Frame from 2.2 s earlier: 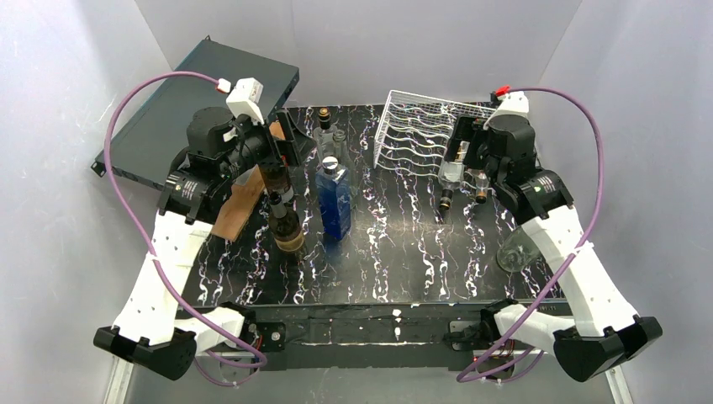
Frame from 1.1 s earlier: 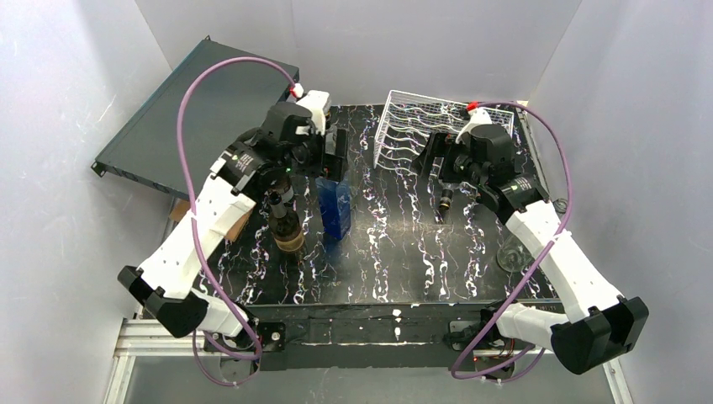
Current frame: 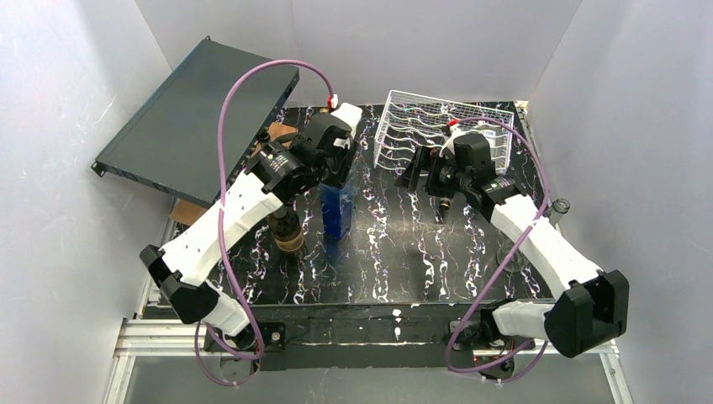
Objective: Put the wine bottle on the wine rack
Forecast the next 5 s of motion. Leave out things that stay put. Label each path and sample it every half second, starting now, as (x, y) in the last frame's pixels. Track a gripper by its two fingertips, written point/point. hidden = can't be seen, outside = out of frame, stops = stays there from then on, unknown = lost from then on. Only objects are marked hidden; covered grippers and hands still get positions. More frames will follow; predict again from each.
blue square glass bottle: (335, 202) (341, 202) (369, 202) (381, 212) (385, 222) (386, 230) (383, 234) stops
robot's left gripper: (334, 165)/(344, 170) (343, 163)/(353, 169) (390, 163)/(397, 172) (396, 195)/(403, 205) (405, 233)/(410, 243) (401, 255)/(405, 266) (399, 277)/(399, 277) (378, 236)/(394, 260) (350, 164)/(379, 190) (297, 118)/(335, 135) (279, 136)/(318, 152)
robot's right gripper: (396, 181)/(422, 187) (392, 192)/(419, 197) (423, 173)/(455, 181) (442, 170)/(472, 181) (439, 172)/(468, 181) (438, 173)/(468, 182) (437, 176)/(467, 185) (412, 193)/(441, 196) (381, 213)/(410, 208) (367, 229)/(396, 219) (366, 231)/(393, 222)

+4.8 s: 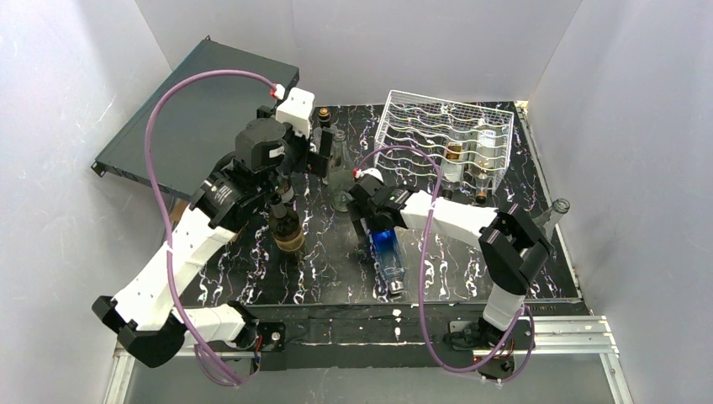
blue square glass bottle: (383, 237) (383, 237) (384, 239) (395, 240) (411, 230) (415, 232) (418, 221) (421, 211) (418, 204) (414, 199) (414, 197)
robot's left gripper: (291, 129)/(329, 145) (274, 135)/(314, 149) stops
robot's right gripper: (365, 232)/(394, 221) (368, 233)/(395, 225) (372, 229)/(395, 225) (387, 224)/(410, 222) (402, 217)/(425, 219) (405, 216)/(429, 218) (410, 205)/(434, 208) (413, 197)/(436, 199) (410, 187)/(432, 189) (409, 181)/(430, 182) (403, 177)/(430, 178)

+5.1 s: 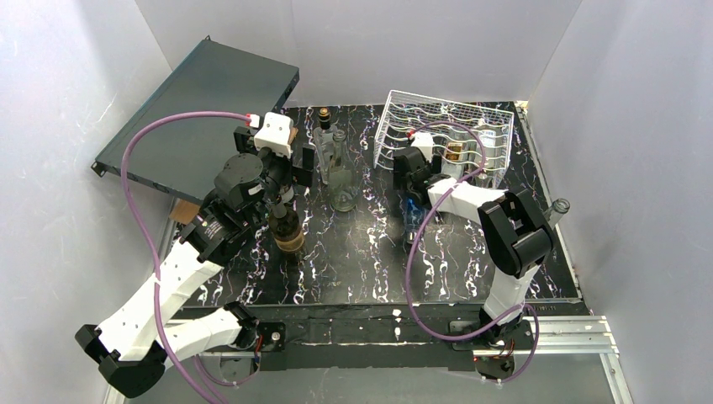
blue square glass bottle: (414, 196) (417, 194) (416, 193) (416, 189) (417, 182) (419, 172) (421, 165) (421, 158) stops
robot's left gripper: (270, 136)/(310, 149) (271, 136)/(311, 149) (273, 137)/(312, 150) (276, 138)/(315, 151) (276, 138)/(315, 151) (275, 138)/(315, 151) (276, 137)/(315, 151) (277, 138)/(316, 152) (278, 138)/(317, 152) (284, 140)/(322, 154) (286, 140)/(324, 155)
robot's right gripper: (404, 177)/(430, 179) (408, 180)/(439, 183) (402, 206)/(434, 210) (401, 214)/(430, 218) (401, 212)/(424, 216) (401, 201)/(423, 205) (406, 187)/(428, 190) (408, 178)/(430, 181) (407, 174)/(428, 176) (404, 181)/(432, 182) (402, 147)/(434, 150)

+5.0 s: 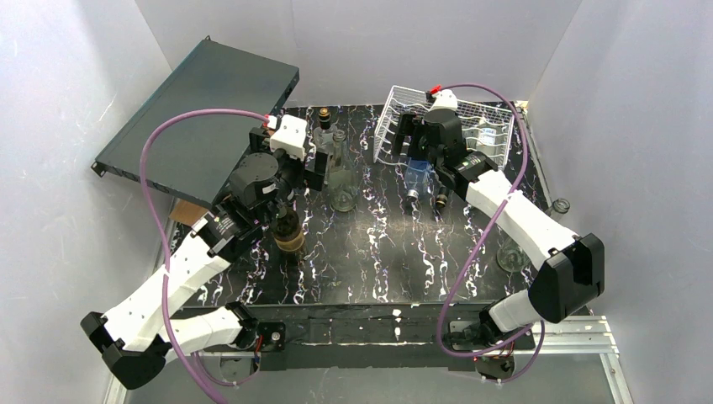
clear round wine bottle: (342, 176) (342, 176) (345, 176) (342, 176) (342, 176) (344, 175) (357, 180) (363, 183) (361, 189) (359, 200) (360, 205)
robot's right gripper: (393, 138)/(424, 142) (353, 131)/(379, 130) (324, 135)/(353, 127) (327, 133)/(357, 123) (329, 142)/(352, 134) (333, 140)/(346, 135) (364, 158)/(377, 153) (370, 172)/(384, 167) (380, 219)/(392, 213) (386, 239)/(398, 235) (387, 256)/(398, 252)

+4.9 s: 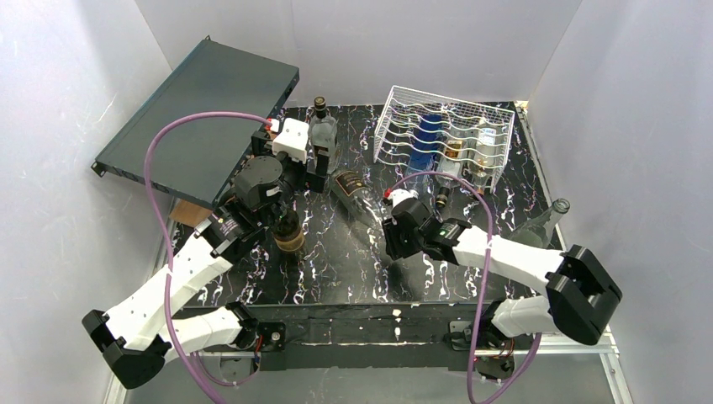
clear round wine bottle: (360, 204) (362, 206) (363, 207) (365, 209) (382, 209) (381, 204) (379, 198) (380, 196) (385, 187) (387, 169) (387, 167)
robot's left gripper: (284, 143)/(322, 157) (287, 144)/(325, 158) (288, 144)/(325, 158) (288, 144)/(325, 158) (287, 144)/(325, 158) (287, 143)/(325, 158) (318, 139)/(353, 157) (309, 157)/(341, 172) (319, 165)/(352, 176) (308, 168)/(342, 180) (317, 167)/(351, 180)
robot's right gripper: (388, 250)/(399, 246) (387, 260)/(399, 255) (377, 254)/(404, 243) (376, 236)/(392, 228) (374, 236)/(392, 237) (368, 224)/(385, 227) (368, 223)/(385, 226) (374, 220)/(391, 223) (379, 210)/(396, 212) (371, 194)/(393, 197) (377, 174)/(409, 174)

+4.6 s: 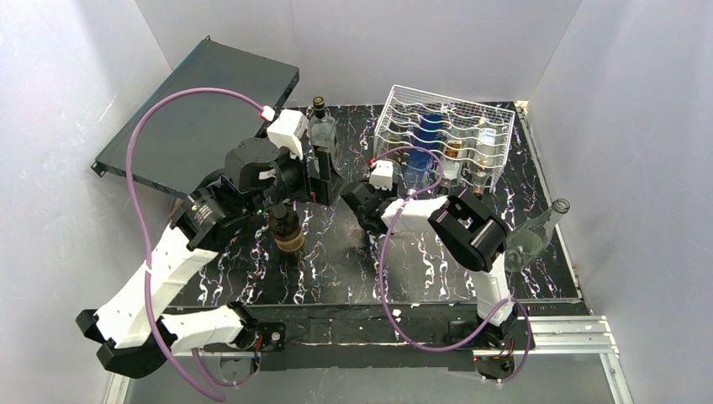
clear round wine bottle: (387, 167) (387, 167) (387, 167) (387, 167) (388, 166) (389, 165) (391, 158) (393, 151) (396, 145) stops
robot's left gripper: (310, 167)/(344, 179) (314, 168)/(349, 181) (345, 183)/(376, 195) (363, 214)/(384, 226) (370, 213)/(377, 216) (370, 205)/(377, 208) (379, 187)/(386, 189) (381, 179)/(389, 182) (375, 178)/(395, 184) (374, 165)/(402, 172) (334, 147)/(366, 155)
robot's right gripper: (374, 195)/(391, 198) (364, 182)/(396, 181) (454, 140)/(482, 153) (452, 132)/(481, 140) (452, 134)/(480, 142) (450, 136)/(478, 145) (450, 139)/(478, 148) (450, 139)/(478, 147) (448, 140)/(476, 149) (438, 155)/(463, 165) (367, 194)/(391, 194)

